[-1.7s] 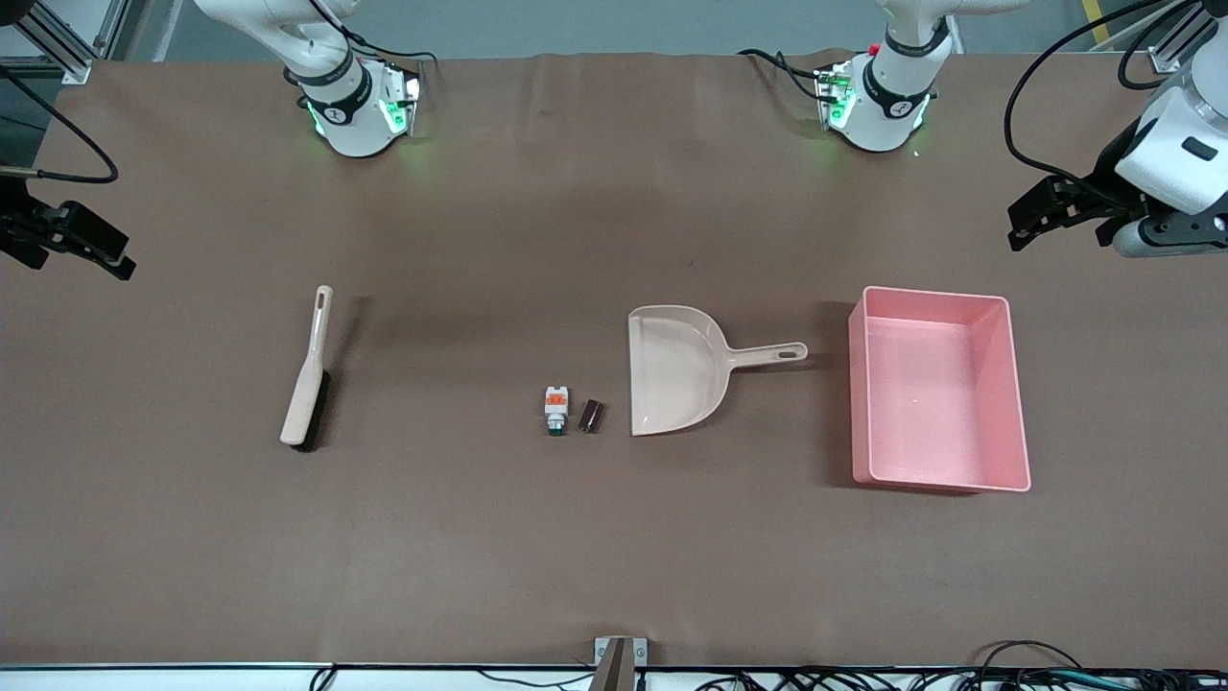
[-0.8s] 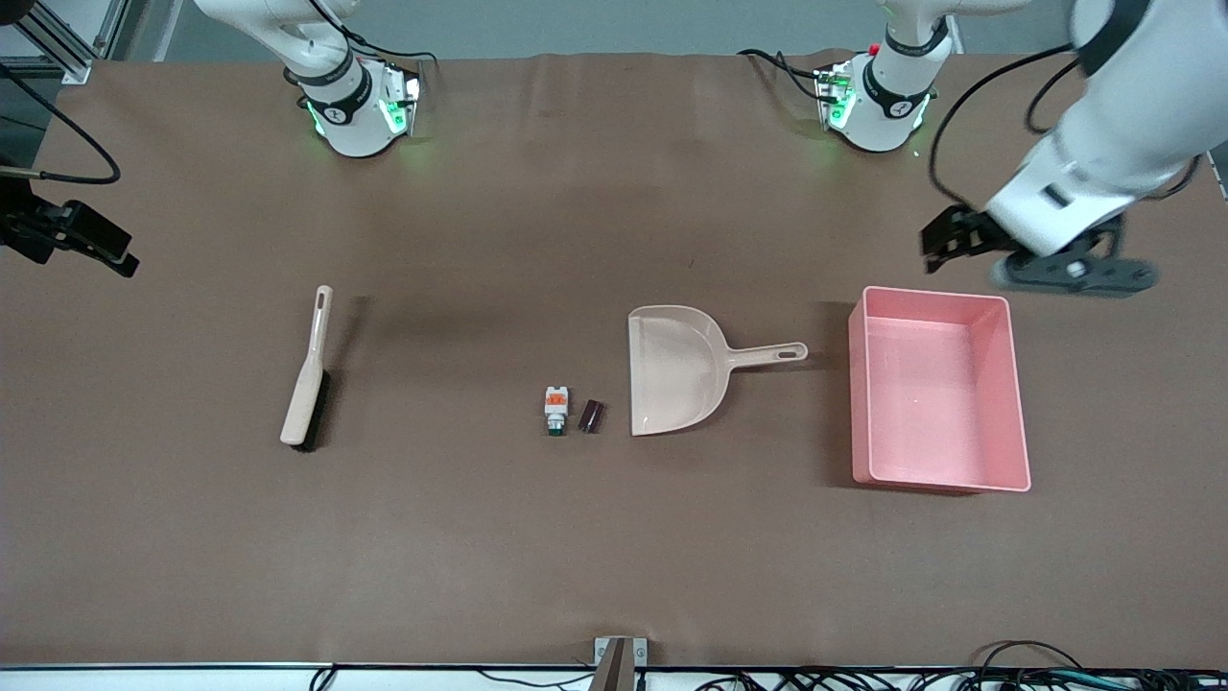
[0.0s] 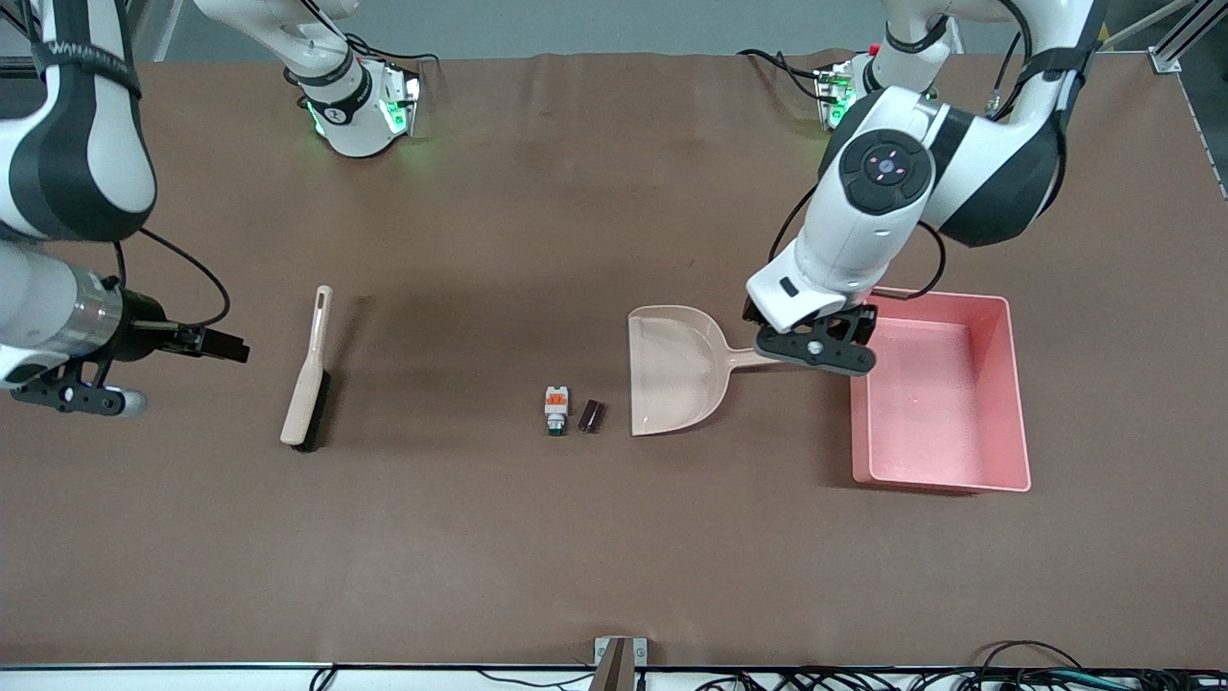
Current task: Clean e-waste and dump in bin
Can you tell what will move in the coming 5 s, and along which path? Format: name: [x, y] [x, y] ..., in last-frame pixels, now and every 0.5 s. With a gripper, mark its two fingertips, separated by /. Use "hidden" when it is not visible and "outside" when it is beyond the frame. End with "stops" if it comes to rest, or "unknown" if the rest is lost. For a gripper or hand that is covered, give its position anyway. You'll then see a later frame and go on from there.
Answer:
beige hand brush: [309, 380] [309, 380] [309, 380] [309, 380] [309, 380] [309, 380] [308, 387] [327, 399] [376, 405] [428, 409] [465, 405]
robot's left gripper: [763, 331]/[827, 345] [749, 319]/[797, 355] [750, 325]/[773, 371] [743, 340]/[756, 380] [739, 348]/[746, 380] [737, 352]/[742, 375] [737, 356]/[740, 372] [744, 359]/[747, 376] [738, 360]/[740, 377] [731, 362]/[731, 379] [723, 370]/[723, 387]
robot's right gripper: [183, 345]/[245, 353] [230, 363]/[288, 367] [267, 374]/[319, 376] [289, 381]/[337, 383] [291, 376]/[331, 378] [297, 375]/[326, 376] [300, 378]/[322, 379] [306, 397]/[330, 397] [363, 400]/[387, 399] [419, 407]/[441, 408] [462, 398]/[485, 398]

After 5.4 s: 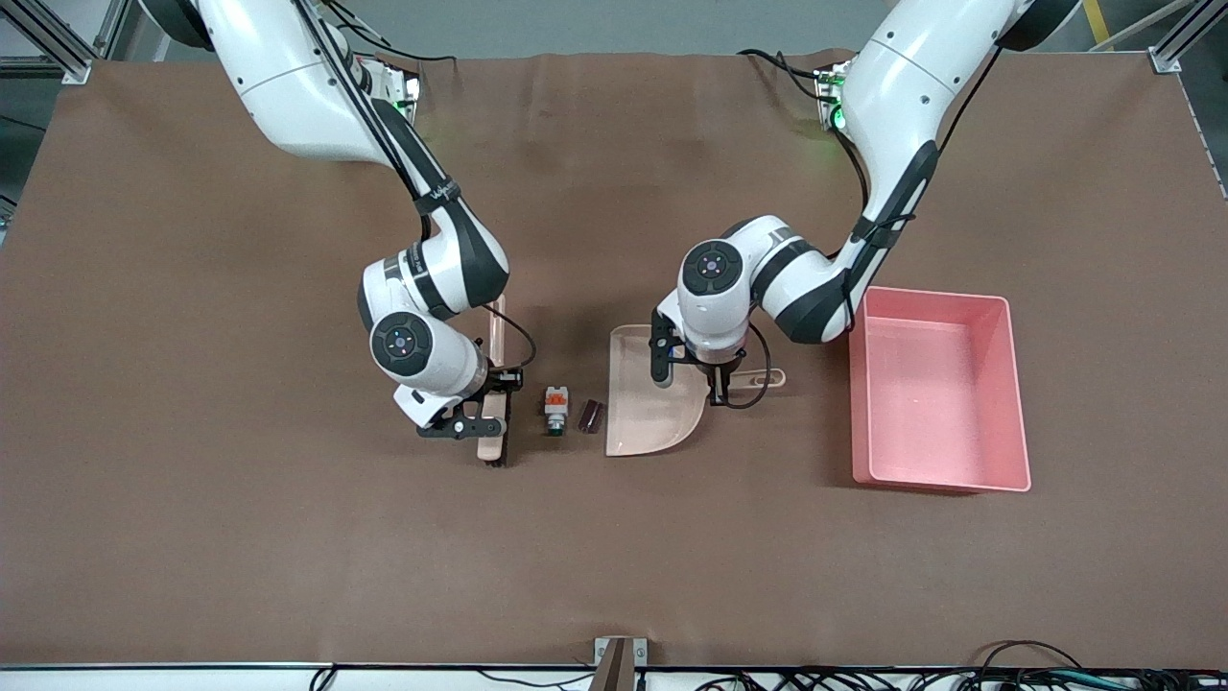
beige hand brush: [493, 393] [514, 389] [537, 382] [557, 376] [580, 369] [595, 362] [546, 377] [435, 381] [334, 383] [318, 378] [302, 373]
beige dustpan: [664, 388] [662, 392] [654, 393] [651, 392] [650, 392] [651, 392] [653, 397] [653, 409] [671, 421] [832, 432] [992, 443]
grey and orange push-button switch: [556, 409] [557, 409] [560, 409] [579, 406] [602, 405] [624, 403] [626, 406] [627, 420] [644, 433] [804, 441] [964, 449]
dark cylindrical capacitor: [591, 415] [591, 415] [587, 415] [597, 416] [622, 420] [658, 423] [643, 424] [652, 437] [678, 451] [848, 464] [1019, 478]
robot's left gripper: [718, 378]/[719, 395] [716, 381]/[717, 398] [708, 383]/[709, 400] [705, 382]/[706, 399] [705, 382]/[706, 399] [705, 382]/[706, 399] [707, 387]/[708, 404] [695, 394]/[696, 411] [730, 406]/[735, 426] [922, 442]/[932, 464] [1069, 429]/[1077, 451]
robot's right gripper: [486, 387]/[509, 386] [504, 383]/[526, 381] [528, 375]/[550, 373] [549, 372]/[571, 369] [571, 367]/[593, 363] [593, 353]/[615, 349] [544, 382]/[566, 380] [416, 396]/[441, 396] [318, 376]/[341, 376] [293, 363]/[315, 363] [295, 368]/[316, 368]

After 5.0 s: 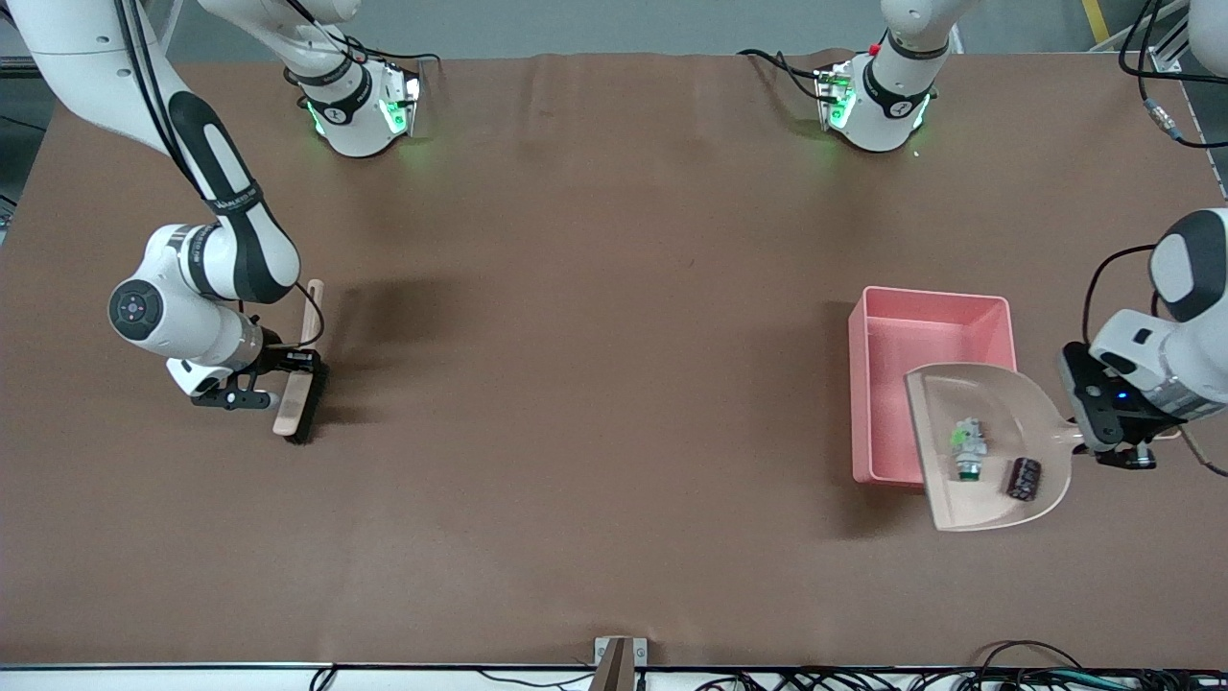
beige dustpan: [998, 443] [1030, 419] [1037, 412] [1026, 412] [997, 424] [866, 409] [747, 393] [720, 390] [693, 387] [677, 384] [676, 381]
grey and orange push-button switch: [969, 449] [996, 426] [991, 423] [899, 411] [877, 401] stops
dark cylindrical capacitor: [1025, 478] [1038, 448] [1013, 432] [915, 435] [883, 432] [890, 435] [897, 437] [893, 436] stops
robot's left gripper: [1072, 428]/[1080, 450] [1097, 395]/[1102, 415] [1113, 396]/[1118, 417] [1098, 405]/[1099, 427] [1084, 414]/[1083, 437] [944, 391]/[946, 414] [788, 370]/[791, 390] [746, 379]/[748, 397] [731, 378]/[731, 396] [736, 373]/[736, 391] [735, 366]/[736, 383]
robot's right gripper: [295, 368]/[316, 369] [280, 374]/[315, 375] [233, 384]/[286, 384] [146, 311]/[214, 308] [32, 278]/[117, 278] [30, 291]/[117, 289] [29, 290]/[115, 290] [31, 290]/[117, 290] [35, 277]/[118, 278] [44, 263]/[127, 264] [47, 263]/[129, 263]

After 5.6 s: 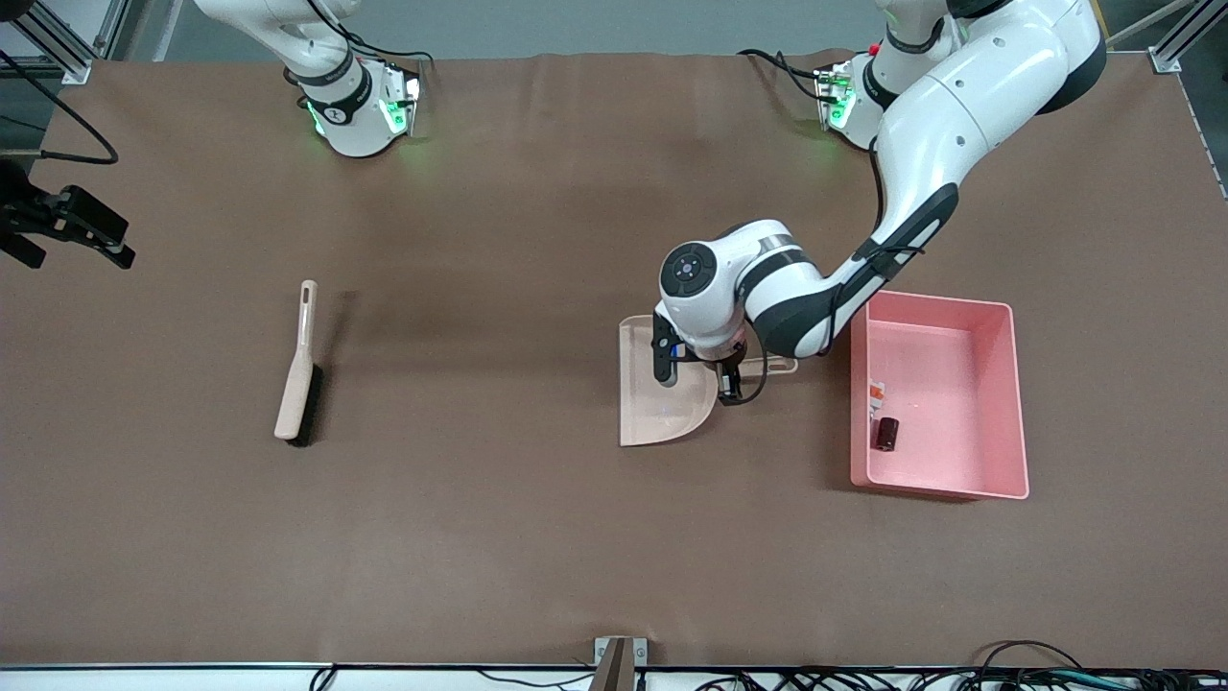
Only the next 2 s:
robot's left gripper: [734, 359]/[736, 395] [778, 383]/[801, 435] [835, 399]/[893, 440] [919, 363]/[999, 387] [1008, 296]/[1096, 309]

